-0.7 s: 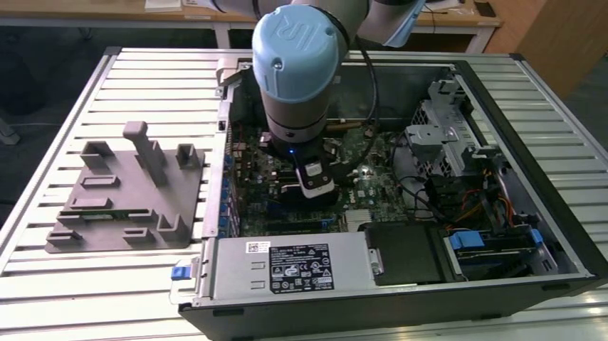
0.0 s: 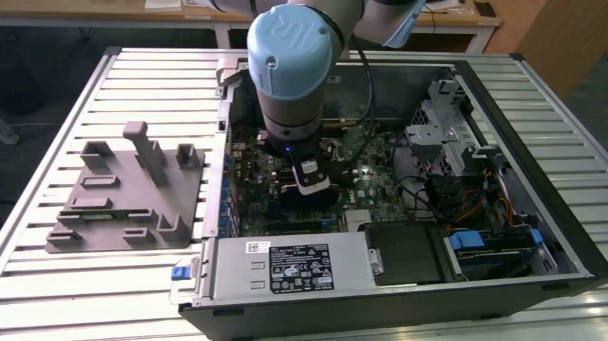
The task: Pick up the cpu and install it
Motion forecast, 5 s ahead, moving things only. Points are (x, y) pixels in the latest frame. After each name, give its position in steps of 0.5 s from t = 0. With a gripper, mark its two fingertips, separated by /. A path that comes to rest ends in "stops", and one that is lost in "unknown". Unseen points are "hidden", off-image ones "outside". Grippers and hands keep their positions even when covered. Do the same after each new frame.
gripper: (296, 166)/(295, 166) (295, 167)/(294, 167) (294, 167)/(294, 167) (294, 167)/(293, 167) (294, 163)/(294, 163) (294, 159)/(294, 159) (296, 160)/(296, 160) (302, 161)/(302, 161) (307, 162)/(307, 162) (310, 158)/(310, 158) (313, 154)/(312, 154)

